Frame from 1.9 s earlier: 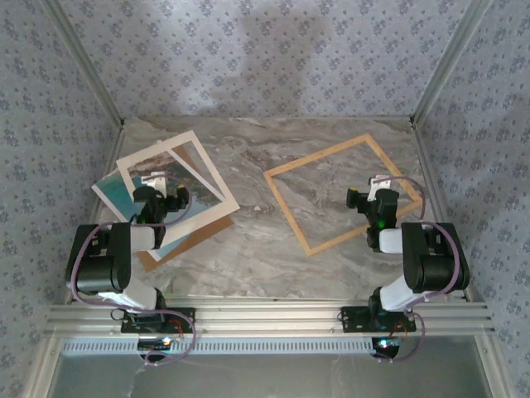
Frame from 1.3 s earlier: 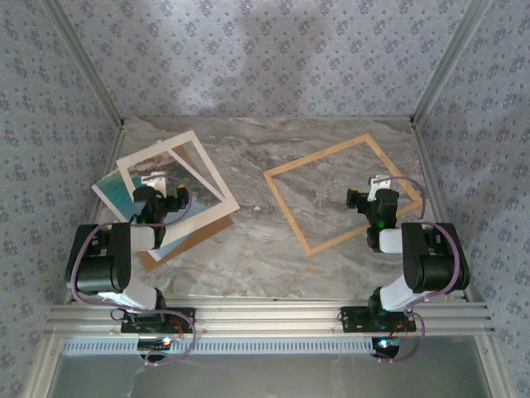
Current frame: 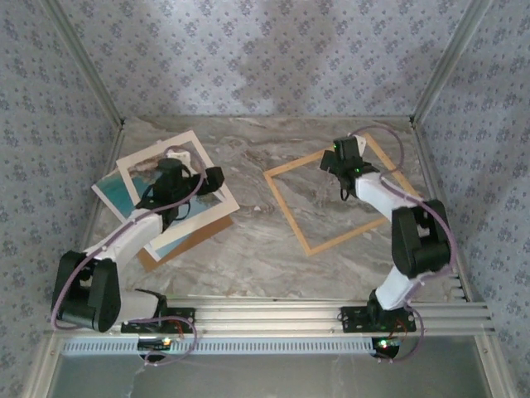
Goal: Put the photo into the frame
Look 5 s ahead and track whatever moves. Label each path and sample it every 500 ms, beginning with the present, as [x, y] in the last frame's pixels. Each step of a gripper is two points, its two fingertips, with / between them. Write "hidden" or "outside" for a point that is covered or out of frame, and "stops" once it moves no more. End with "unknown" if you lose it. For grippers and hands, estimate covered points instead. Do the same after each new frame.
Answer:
wooden picture frame: [342, 189] [342, 189] [343, 190] [346, 190] [331, 193] [320, 196] stops
robot's left gripper: [193, 176]/[218, 171] [203, 185]/[228, 181] [203, 185]/[228, 181] [200, 191]/[225, 188] [191, 196]/[217, 192] [181, 189]/[207, 181] [190, 185]/[215, 179] [204, 207]/[229, 205] [144, 200]/[168, 185] [148, 211]/[171, 195] [152, 209]/[173, 192]
robot's right gripper: [331, 158]/[357, 166] [305, 151]/[327, 157] [302, 157]/[316, 161] [306, 173]/[313, 175] [272, 203]/[278, 202] [261, 190]/[277, 187] [267, 182]/[284, 180] [268, 184]/[284, 183] [234, 185]/[252, 183] [228, 187]/[245, 187] [224, 187]/[240, 189]

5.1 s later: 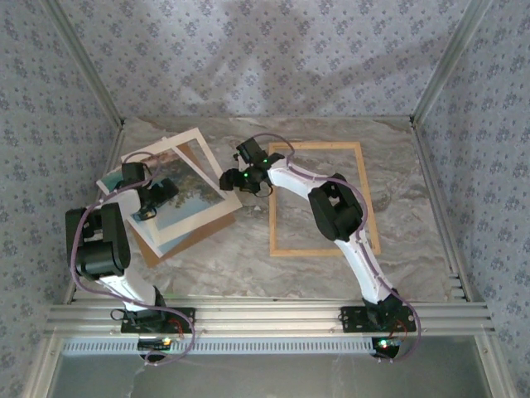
clear acrylic sheet: [182, 187] [187, 183] [190, 181] [191, 179] [191, 179] [191, 181] [201, 182] [240, 187] [279, 191] [306, 194] [309, 195]
robot's left gripper: [153, 208]/[173, 192] [155, 205]/[175, 189] [156, 204]/[175, 188] [156, 204]/[176, 188] [156, 204]/[176, 188] [156, 204]/[176, 188] [160, 206]/[178, 188] [186, 189]/[204, 176] [209, 194]/[230, 185] [209, 197]/[231, 189] [211, 197]/[233, 189]
robot's right gripper: [223, 188]/[239, 190] [220, 186]/[238, 190] [223, 177]/[239, 181] [227, 172]/[240, 181] [228, 177]/[234, 180] [229, 184]/[231, 185] [239, 184]/[239, 184] [312, 178]/[312, 178] [331, 187]/[332, 187] [337, 187]/[337, 187] [340, 189]/[340, 189]

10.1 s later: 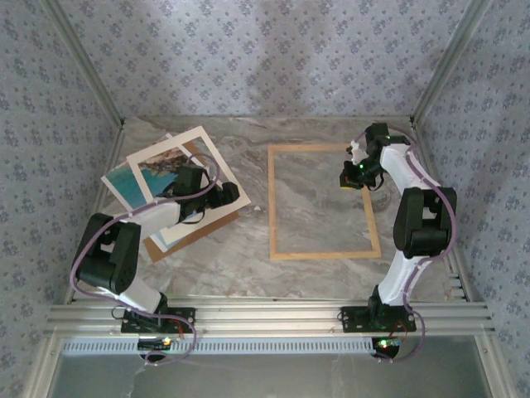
robot's right gripper: [341, 186]/[341, 187] [343, 189]/[343, 189] [345, 190]/[345, 190] [346, 192]/[346, 192] [347, 193]/[347, 193] [350, 193]/[350, 193] stops

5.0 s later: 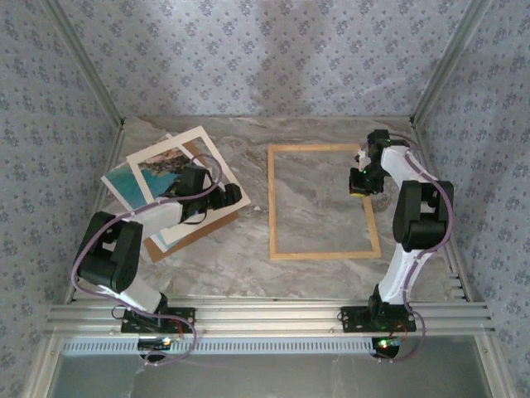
landscape photo: [166, 188] [166, 188] [166, 188] [166, 188] [166, 188] [166, 188] [166, 188] [166, 188] [170, 186] [175, 184] [178, 183]
brown backing board: [171, 195] [171, 195] [171, 195] [171, 195] [171, 195] [171, 195] [171, 195] [171, 195] [174, 193] [178, 190] [180, 190]
robot's left gripper: [216, 202]/[238, 194] [216, 202]/[238, 194] [215, 202]/[238, 194] [190, 194]/[213, 183] [207, 200]/[231, 193] [216, 210]/[241, 206] [205, 224]/[229, 220] [143, 205]/[164, 187] [138, 203]/[159, 186] [148, 200]/[167, 183] [153, 197]/[168, 186]
robot's right gripper: [353, 194]/[353, 194] [347, 189]/[362, 194] [352, 188]/[370, 195] [280, 180]/[300, 174] [268, 187]/[287, 181] [275, 186]/[293, 183] [267, 187]/[285, 185] [230, 179]/[245, 178] [223, 175]/[238, 177] [220, 178]/[234, 180] [220, 180]/[233, 182]

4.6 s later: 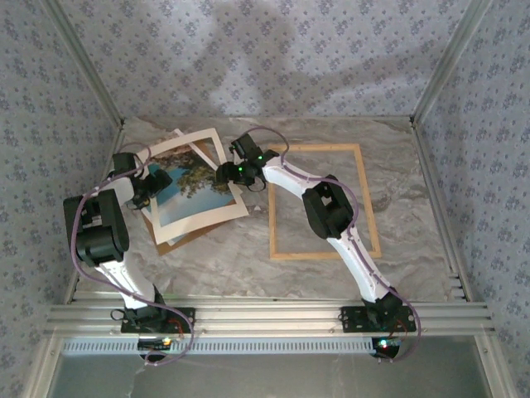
white mat board: [190, 182] [191, 181] [192, 179] [200, 174] [203, 166] [214, 169] [229, 175] [261, 190] [290, 196] [309, 195] [318, 194]
robot's left gripper: [150, 198]/[168, 183] [157, 197]/[170, 188] [160, 197]/[166, 193] [161, 195]/[164, 193] [165, 193]/[167, 192] [177, 191]/[179, 191] [190, 192]/[192, 191] [197, 181]/[212, 177] [201, 182]/[217, 176] [203, 180]/[218, 174] [206, 180]/[221, 175]
robot's right gripper: [219, 179]/[233, 181] [220, 180]/[233, 182] [221, 180]/[234, 182] [230, 179]/[245, 180] [241, 169]/[259, 169] [246, 161]/[259, 163] [256, 156]/[260, 157] [285, 171]/[285, 171] [325, 172]/[325, 172] [343, 164]/[343, 164] [353, 175]/[354, 176]

